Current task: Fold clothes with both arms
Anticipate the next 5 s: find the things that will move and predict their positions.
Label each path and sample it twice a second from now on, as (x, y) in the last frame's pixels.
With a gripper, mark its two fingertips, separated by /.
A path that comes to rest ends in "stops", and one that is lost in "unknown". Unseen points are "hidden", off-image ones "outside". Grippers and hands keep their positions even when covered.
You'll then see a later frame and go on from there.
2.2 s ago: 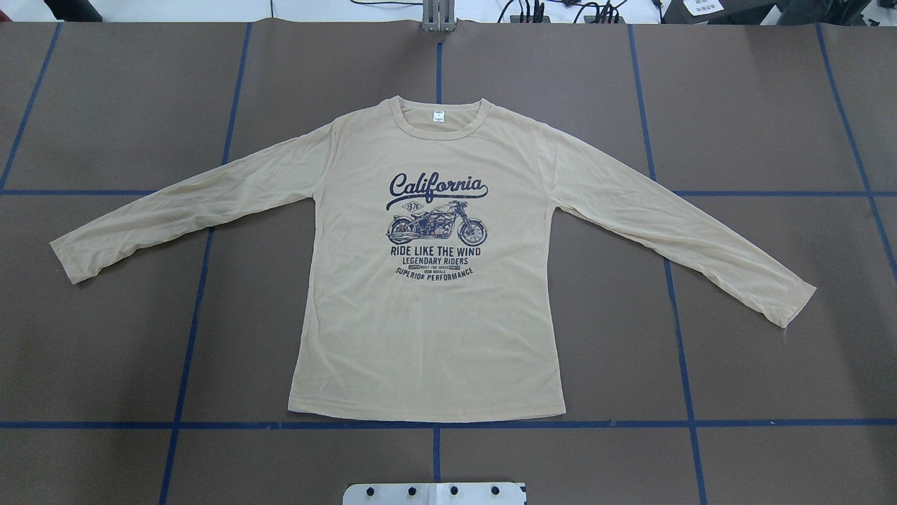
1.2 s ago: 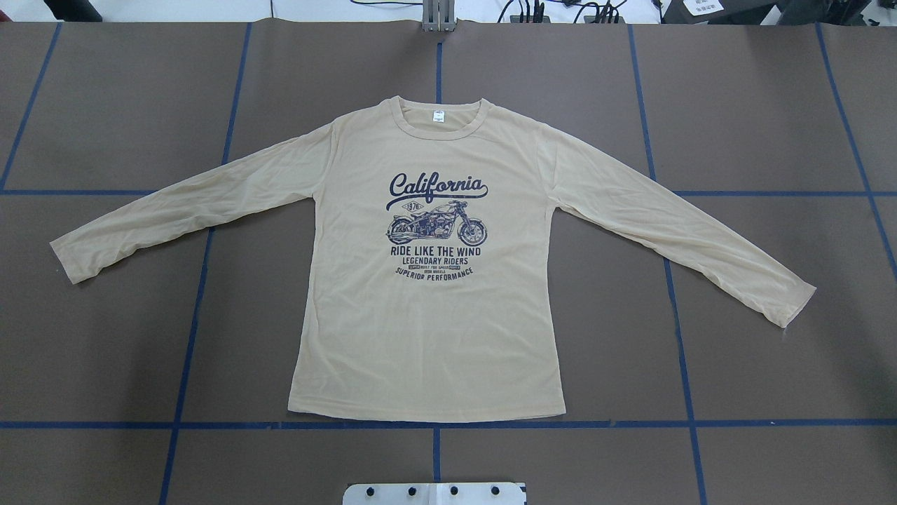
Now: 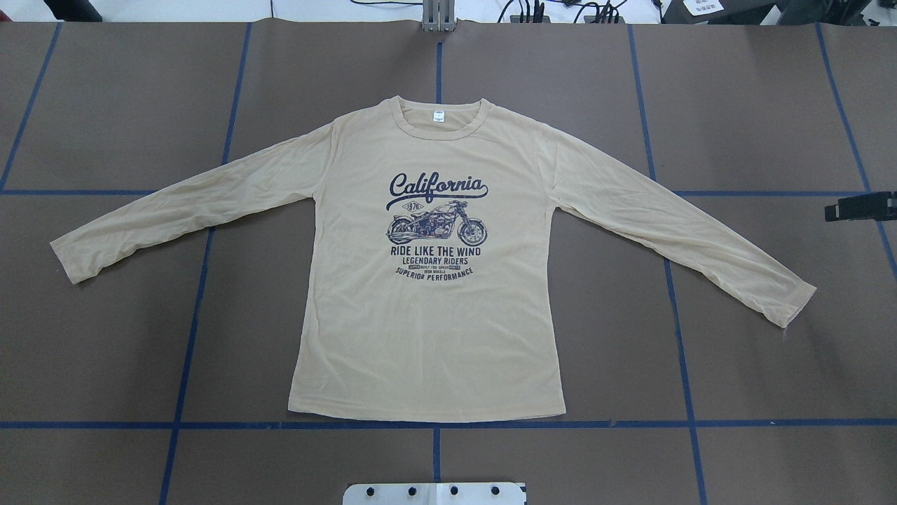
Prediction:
beige long-sleeve shirt: (432, 255) (432, 255) (432, 255) (432, 255) (432, 255) (432, 255) (427, 255) (416, 252) (401, 252) (387, 258) (387, 258)
robot's right gripper: (821, 220)/(874, 219) (781, 259)/(825, 261) (787, 274)/(822, 275) (786, 280)/(817, 281) (787, 282)/(806, 283) (782, 279)/(782, 279) (740, 207)/(741, 207) (607, 132)/(608, 132) (454, 111)/(454, 111) (333, 131)/(333, 132) (289, 129)/(295, 131)

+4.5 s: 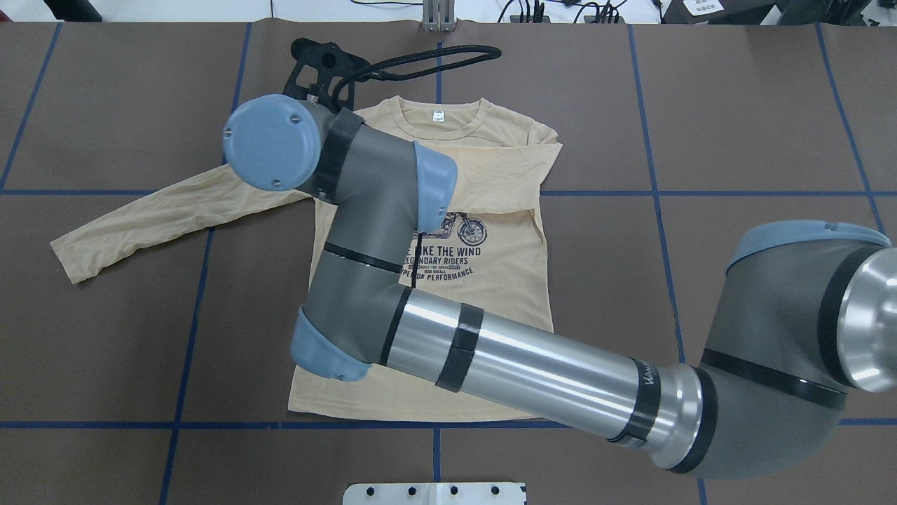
robot's left gripper: outside outside outside outside outside (4, 204)/(47, 234) (47, 248)/(85, 277) (54, 265)/(85, 288) (61, 263)/(90, 285) (69, 264)/(93, 281) (72, 274)/(72, 274)
robot's right gripper: (337, 131)/(337, 131) (292, 130)/(295, 131) (257, 93)/(309, 113) (362, 82)/(422, 97) (553, 116)/(614, 117) (736, 163)/(796, 153) (809, 190)/(865, 179) stops

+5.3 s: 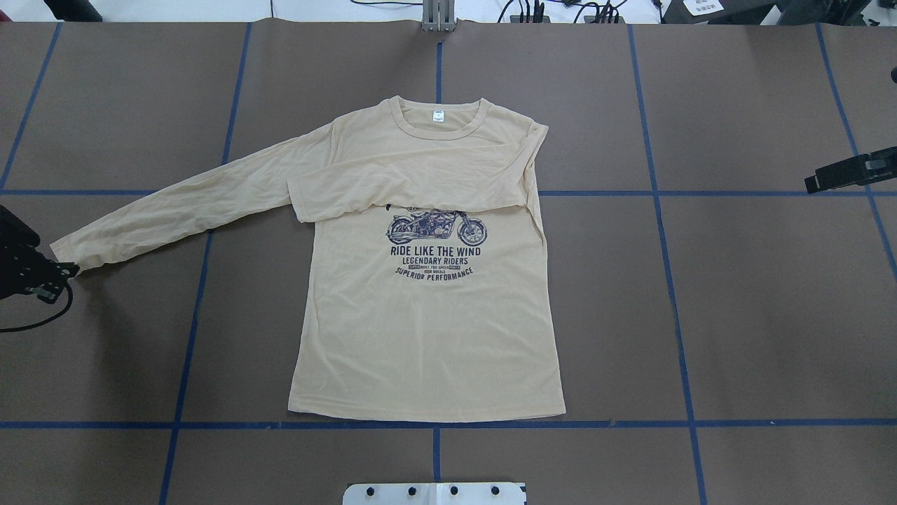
beige long-sleeve shirt: (387, 258) (399, 258) (409, 256) (420, 260) (427, 264) stops
robot's left gripper: (76, 269)/(76, 270) (154, 198)/(154, 199) (276, 104)/(276, 104) (397, 89)/(397, 89) (510, 146)/(510, 146) (537, 157)/(583, 155) (468, 179)/(521, 191) (321, 226)/(374, 246) (248, 294)/(303, 307) (254, 390)/(305, 394) (279, 410)/(305, 411)
robot's right gripper: (808, 187)/(865, 176) (809, 187)/(865, 176) (808, 187)/(865, 176) (808, 186)/(864, 176) (808, 186)/(864, 175) (806, 183)/(862, 173) (761, 168)/(818, 165) (654, 222)/(712, 226) (578, 337)/(638, 345) (570, 377)/(632, 385) (569, 379)/(631, 387)

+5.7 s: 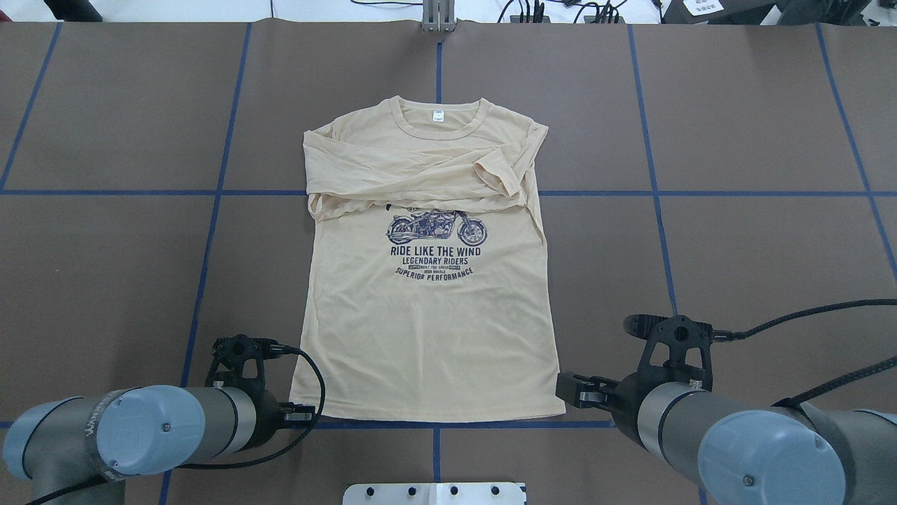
robot's left gripper: (288, 411)/(309, 412) (289, 410)/(306, 411) (299, 407)/(300, 407) (301, 403)/(302, 403) (303, 402)/(303, 402) (303, 402)/(303, 402) (303, 402)/(303, 402) (303, 402)/(303, 402) (303, 401)/(304, 401) (304, 401)/(305, 401) (296, 419)/(297, 419)
robot's right gripper: (568, 380)/(630, 387) (568, 380)/(630, 388) (567, 384)/(629, 391) (551, 385)/(610, 393) (542, 400)/(587, 407) (548, 410)/(576, 415) (553, 409)/(569, 412) (554, 404)/(572, 407) (544, 403)/(560, 406) (548, 399)/(549, 400) (554, 389)/(555, 390)

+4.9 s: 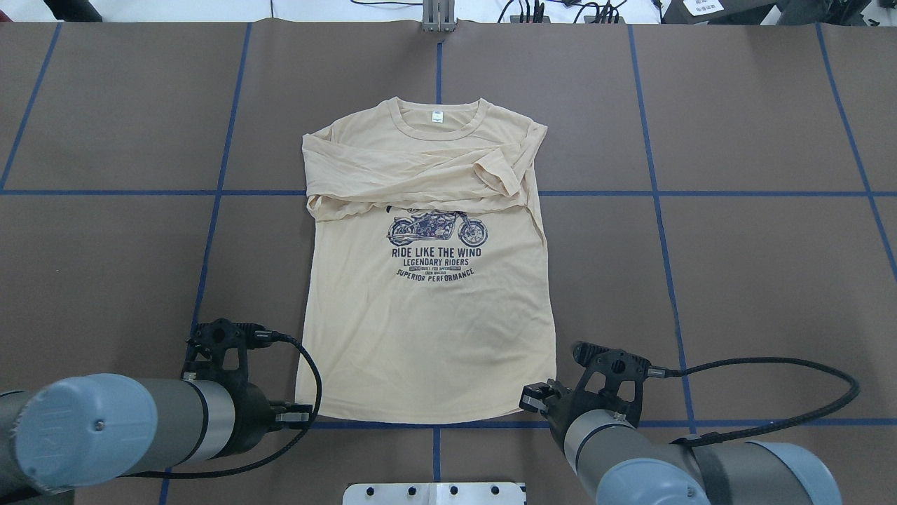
beige long-sleeve shirt: (428, 267) (425, 326) (425, 340) (424, 295) (421, 277) stops
robot's left gripper: (300, 412)/(301, 412) (268, 455)/(269, 456) (288, 403)/(289, 403) (291, 272)/(292, 272) (278, 237)/(279, 237) (296, 231)/(297, 231) (298, 228)/(299, 228) (292, 218)/(297, 219) (261, 204)/(310, 217) (267, 283)/(318, 289) (292, 336)/(337, 340)
robot's right gripper: (550, 387)/(551, 387) (595, 439)/(596, 440) (577, 392)/(578, 392) (532, 268)/(533, 268) (546, 209)/(548, 209) (533, 198)/(534, 198) (525, 188)/(526, 188) (522, 180)/(526, 181) (521, 162)/(567, 171) (543, 168)/(595, 177) (543, 169)/(595, 177)

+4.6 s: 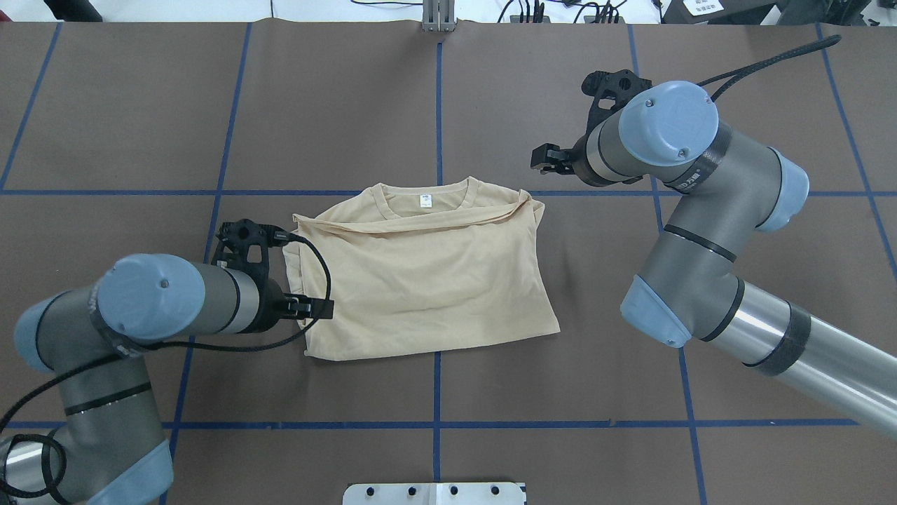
beige long-sleeve shirt: (418, 274) (418, 274) (418, 274) (415, 269) (406, 254) (364, 216) (343, 191) stops
robot's left gripper: (274, 300)/(325, 305) (296, 338)/(336, 342) (301, 344)/(332, 348) (313, 341)/(314, 341) (276, 265)/(277, 265) (265, 134)/(266, 134) (250, 89)/(261, 94) (218, 94)/(260, 113) (215, 94)/(259, 114) stops
robot's right gripper: (543, 169)/(596, 177) (543, 169)/(595, 177) (543, 169)/(595, 177) (542, 170)/(594, 179) (540, 174)/(592, 183) (536, 181)/(588, 189) (504, 187)/(555, 198) (423, 191)/(470, 208) (411, 216)/(440, 225) (413, 221)/(439, 228) (415, 222)/(439, 228)

